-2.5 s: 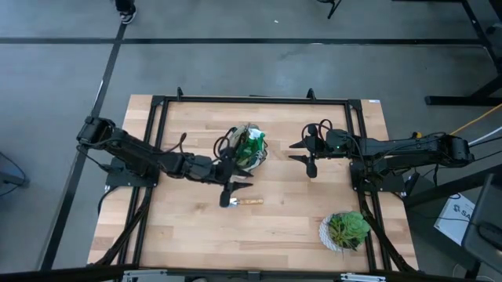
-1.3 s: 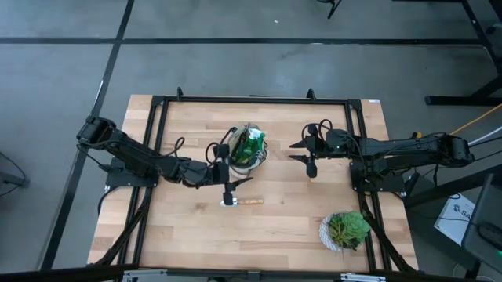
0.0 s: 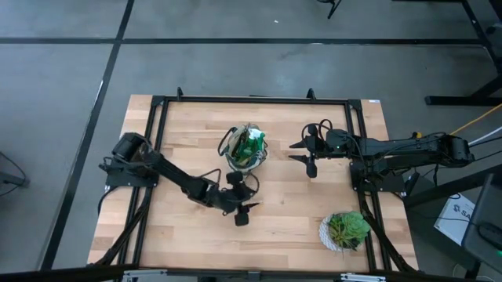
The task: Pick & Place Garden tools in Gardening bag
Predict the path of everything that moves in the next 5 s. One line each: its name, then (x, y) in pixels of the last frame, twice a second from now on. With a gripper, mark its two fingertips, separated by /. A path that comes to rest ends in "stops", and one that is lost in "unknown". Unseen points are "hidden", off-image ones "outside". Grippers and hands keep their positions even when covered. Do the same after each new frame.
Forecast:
small trowel with wooden handle: (242, 202) (242, 202) (242, 202) (242, 202) (242, 202) (245, 196) (246, 188) (245, 180) (248, 175) stops
robot's left gripper: (257, 192)/(258, 203) (252, 193)/(253, 204) (245, 194)/(247, 204) (245, 198)/(246, 201) (246, 196)/(246, 200) (249, 194)/(249, 197) (251, 186)/(252, 190) (250, 176)/(250, 180) (253, 172)/(253, 177) (257, 174)/(257, 179) (257, 173)/(258, 178)

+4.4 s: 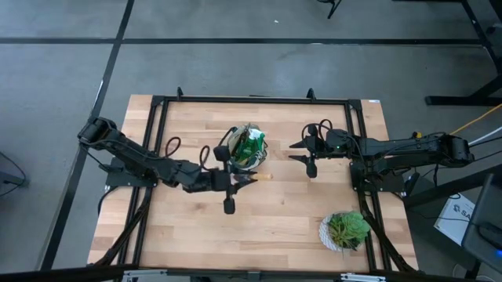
small trowel with wooden handle: (250, 177) (250, 177) (255, 172) (257, 166) (257, 157) (258, 148) (257, 139) (254, 135) (251, 139) hidden hidden
robot's left gripper: (257, 174)/(257, 179) (257, 174)/(257, 179) (262, 167)/(262, 172) (266, 164)/(266, 169) (263, 152)/(265, 156) (263, 144)/(265, 148) (260, 133)/(262, 137) (256, 129)/(259, 132) (252, 133)/(255, 135) (256, 135)/(258, 138) (251, 135)/(255, 138)

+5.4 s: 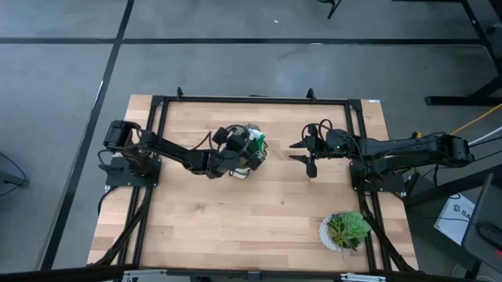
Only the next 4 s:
robot's left gripper: (250, 133)/(256, 138) (243, 131)/(249, 138) (237, 139)/(242, 148) (233, 143)/(237, 152) (231, 151)/(233, 160) (217, 163)/(216, 172) stops

